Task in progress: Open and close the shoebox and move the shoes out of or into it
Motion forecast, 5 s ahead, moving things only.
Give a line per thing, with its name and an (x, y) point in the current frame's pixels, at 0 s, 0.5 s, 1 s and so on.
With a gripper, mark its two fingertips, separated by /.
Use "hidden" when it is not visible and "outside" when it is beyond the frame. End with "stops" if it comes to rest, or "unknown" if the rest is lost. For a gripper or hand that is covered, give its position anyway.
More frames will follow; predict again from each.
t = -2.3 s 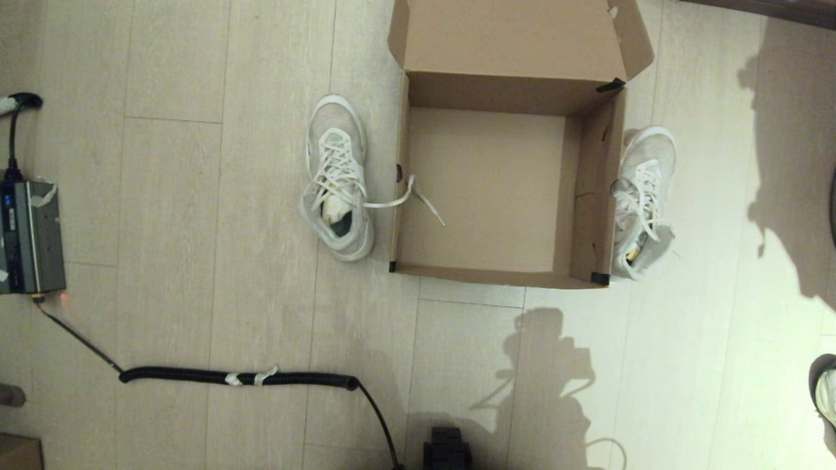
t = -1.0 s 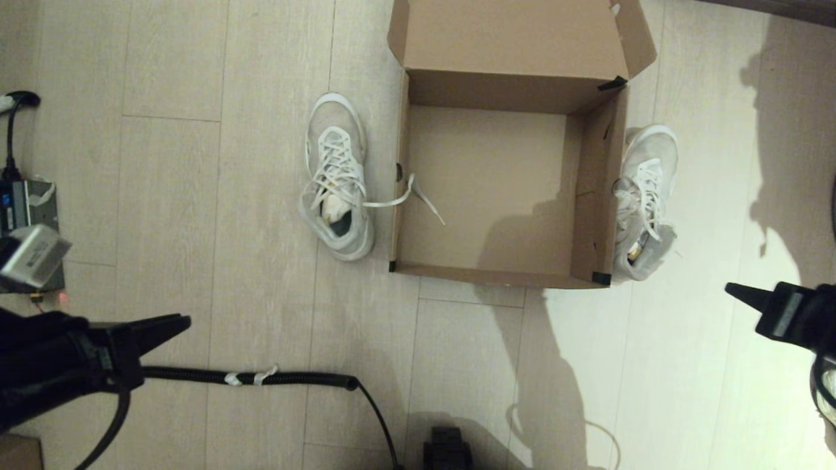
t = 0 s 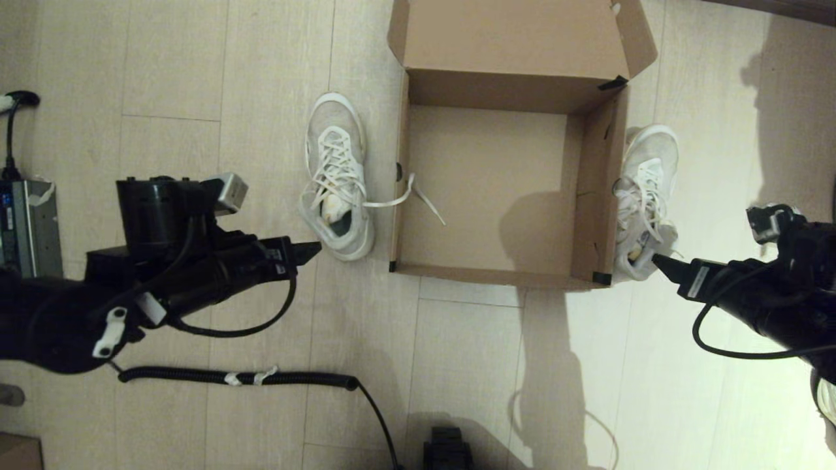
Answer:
white sneaker: (338, 178) (338, 178) (338, 178) (337, 178) (337, 181) (328, 178) (285, 145) (262, 107) (285, 86) (344, 90) (391, 135)
white sneaker: (643, 202) (643, 203) (645, 206) (643, 209) (643, 204) (649, 198) (683, 180) (721, 151) (701, 134) (639, 134) (612, 154)
robot's left gripper: (261, 254)/(312, 250) (273, 233)/(326, 228) (279, 233)/(332, 229) (293, 238)/(332, 236) (310, 237)/(317, 237) (277, 225)/(285, 225) (224, 195)/(233, 194) (180, 159)/(191, 156) (227, 136)/(237, 132) (305, 140)/(314, 134) (383, 193)/(392, 188)
robot's right gripper: (653, 258)/(707, 269) (639, 265)/(696, 277) (629, 267)/(686, 279) (629, 272)/(669, 279) (637, 270)/(643, 271) (658, 259)/(665, 261) (709, 246)/(717, 247) (760, 223)/(769, 225) (713, 207)/(721, 210) (642, 205)/(649, 209) (611, 226)/(618, 229)

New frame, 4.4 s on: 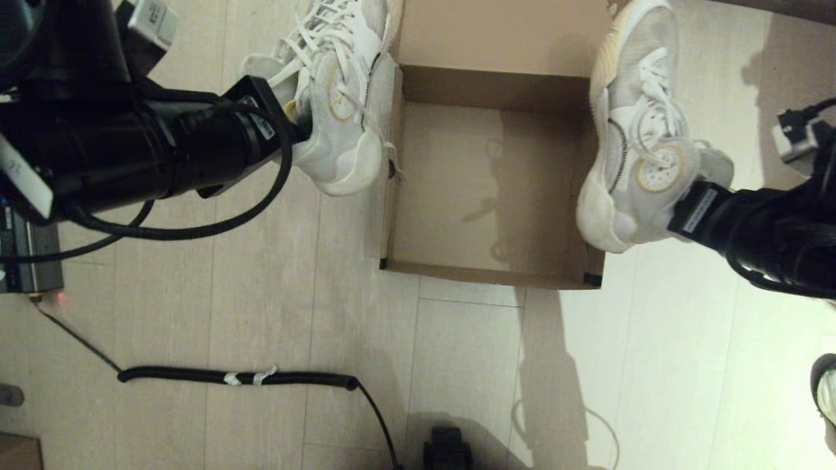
white sneaker: (334, 81) (381, 126) (428, 171) (454, 191) (459, 193) (455, 193) stops
white sneaker: (644, 131) (617, 150) (591, 170) (571, 179) (556, 185) (543, 197) (534, 204) stops
robot's left gripper: (289, 139)/(298, 133) (373, 177)/(383, 172) (393, 248)/(403, 245) (414, 263)/(424, 260) (414, 255)/(423, 253) (399, 240)/(437, 233) (365, 215)/(422, 200) (269, 205)/(332, 182) (242, 204)/(299, 178) (252, 218)/(310, 194) (333, 210)/(392, 195)
robot's right gripper: (654, 204)/(661, 207) (614, 221)/(621, 224) (605, 239)/(612, 242) (588, 240)/(595, 242) (577, 243)/(584, 245) (561, 228)/(596, 237) (567, 218)/(619, 233) (587, 229)/(649, 243) (613, 205)/(668, 220) (654, 223)/(656, 224) (608, 221)/(610, 222)

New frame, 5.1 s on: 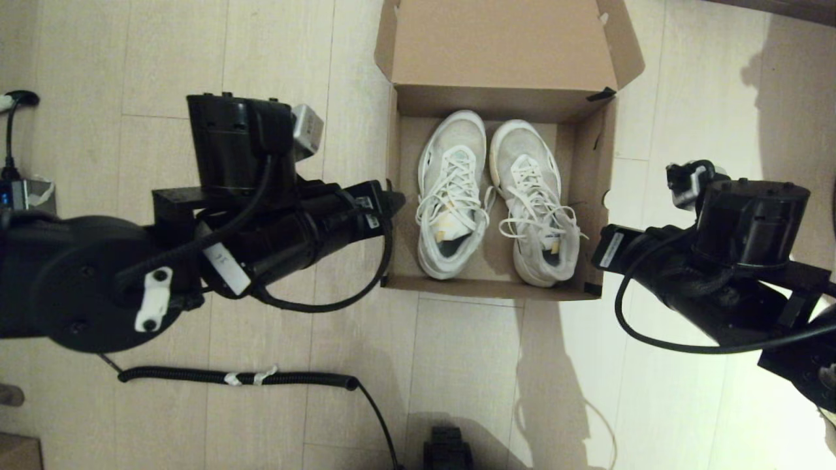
white sneaker: (452, 193) (452, 193) (452, 193) (452, 193) (452, 193) (452, 192) (452, 191) (455, 198) (457, 205) (455, 216) (455, 230)
white sneaker: (534, 204) (534, 204) (534, 204) (534, 204) (534, 202) (534, 200) (533, 197) (535, 206) (537, 216) (536, 223) (537, 235)
brown cardboard shoebox with hinged lid: (502, 145) (502, 145) (502, 145) (502, 145) (501, 144) (500, 143) (499, 142) (505, 148) (510, 154) (503, 159) (501, 165)
robot's left gripper: (351, 210)/(398, 199) (426, 238)/(429, 237) (424, 276)/(426, 275) (425, 299)/(427, 299) (428, 303)/(430, 303) (428, 303)/(431, 303) (429, 301)/(431, 301) (412, 275)/(414, 276) (403, 279)/(405, 279) (412, 303)/(414, 304) (401, 337)/(403, 338)
robot's right gripper: (602, 231)/(604, 232) (594, 266)/(597, 266) (579, 285)/(581, 285) (573, 305)/(575, 305) (572, 311)/(574, 312) (576, 291)/(578, 291) (576, 286)/(578, 287) (562, 292)/(564, 293) (563, 298)/(565, 298) (568, 302)/(570, 302) (580, 326)/(582, 327)

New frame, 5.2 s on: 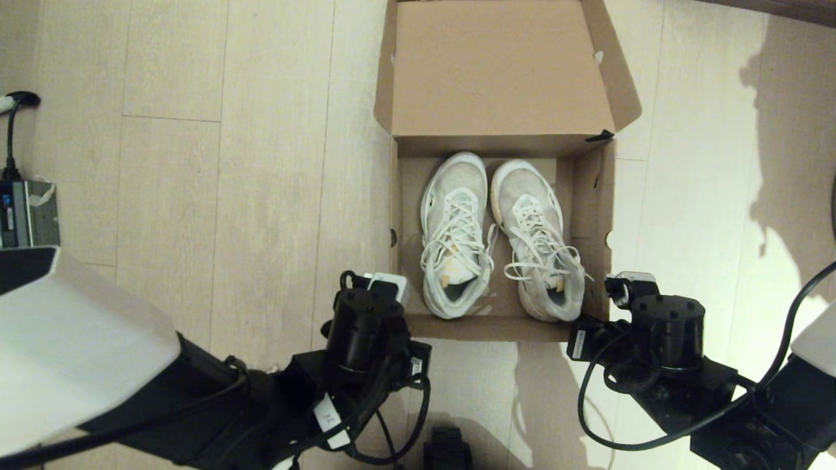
white sneaker: (456, 235) (458, 237) (475, 241) (507, 243) (526, 244) (526, 244) (526, 244) (497, 253) (487, 255) (485, 255) (445, 253)
white sneaker: (538, 240) (539, 244) (556, 243) (589, 234) (607, 230) (607, 230) (607, 230) (579, 251) (570, 256) (567, 256) (526, 262)
brown cardboard shoebox with hinged lid: (503, 167) (505, 169) (519, 169) (541, 167) (551, 167) (551, 167) (551, 167) (538, 175) (533, 176) (530, 176) (494, 179)
robot's left gripper: (400, 333)/(402, 333) (396, 341)/(398, 342) (379, 254)/(381, 254) (304, 171)/(306, 170) (310, 176)/(312, 176) (325, 183)/(326, 183) (355, 202)/(357, 202) (355, 237)/(357, 237) (328, 236)/(330, 236) (354, 231)/(356, 230) (341, 255)/(343, 255)
robot's right gripper: (579, 320)/(581, 320) (592, 341)/(594, 341) (598, 265)/(601, 266) (695, 214)/(697, 215) (691, 220)/(693, 221) (741, 185)/(743, 186) (689, 214)/(691, 215) (643, 245)/(645, 246) (659, 244)/(661, 245) (628, 247)/(630, 248) (593, 265)/(594, 265)

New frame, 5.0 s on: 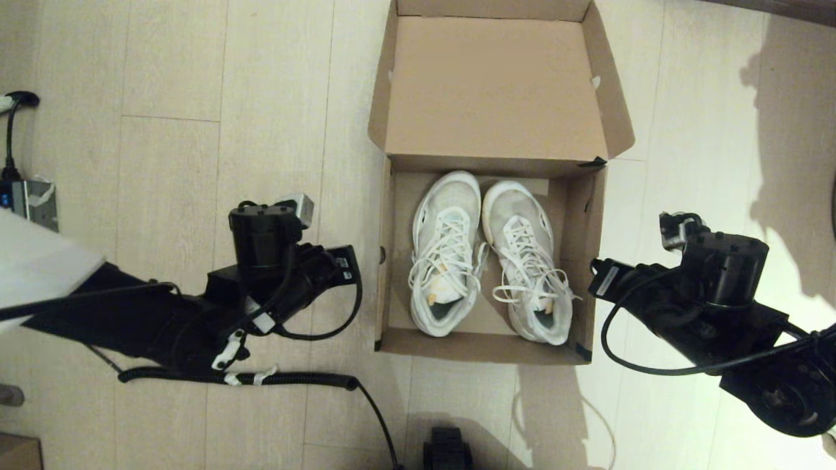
white sneaker: (445, 253) (442, 253) (441, 253) (441, 253) (441, 253) (441, 257) (444, 267) (452, 274) stops
white sneaker: (526, 262) (523, 262) (522, 262) (522, 262) (522, 262) (522, 268) (525, 280) (533, 283) stops
brown cardboard shoebox with hinged lid: (494, 179) (491, 179) (491, 179) (491, 179) (491, 179) (492, 183) (497, 193) (502, 198) stops
robot's left gripper: (341, 255)/(343, 255) (332, 275)/(334, 275) (335, 258)/(337, 257) (337, 194)/(338, 194) (366, 190)/(368, 190) (380, 201)/(382, 200) (386, 235)/(388, 235) (353, 250)/(355, 250) (288, 135)/(290, 134) (304, 103)/(305, 102) (331, 131)/(331, 129)
robot's right gripper: (593, 265)/(594, 265) (592, 277)/(594, 278) (640, 242)/(642, 243) (631, 224)/(633, 225) (599, 232)/(600, 233) (582, 247)/(584, 247) (593, 267)/(594, 268) (649, 226)/(650, 227) (659, 177)/(660, 178) (659, 154)/(659, 156) (649, 150)/(649, 152)

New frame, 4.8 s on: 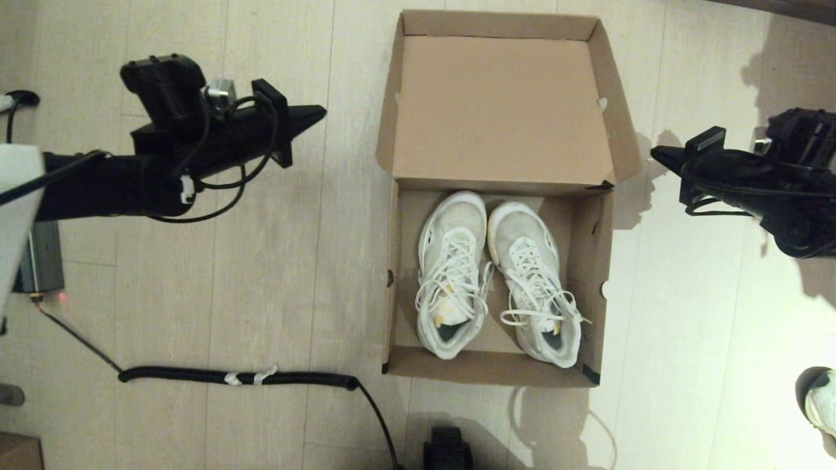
brown cardboard shoebox with hinged lid: (502, 198) (502, 198) (502, 198) (502, 197) (503, 196) (509, 188) (516, 179) (522, 171) (528, 166) (533, 162) (538, 158)
robot's left gripper: (318, 118)/(318, 116) (345, 135)/(345, 133) (371, 139)/(371, 138) (387, 144)/(387, 143) (398, 148)/(398, 146) (410, 148)/(410, 147) (409, 126)/(409, 124) (409, 102)/(409, 100) (407, 65)/(406, 63) (420, 71)/(420, 68) (429, 64)/(428, 61)
robot's right gripper: (658, 151)/(658, 152) (636, 150)/(635, 152) (625, 143)/(624, 145) (610, 141)/(609, 143) (590, 142)/(589, 144) (590, 136)/(589, 138) (601, 116)/(600, 118) (617, 90)/(615, 92) (640, 70)/(638, 72) (656, 53)/(655, 56) (673, 38)/(671, 41)

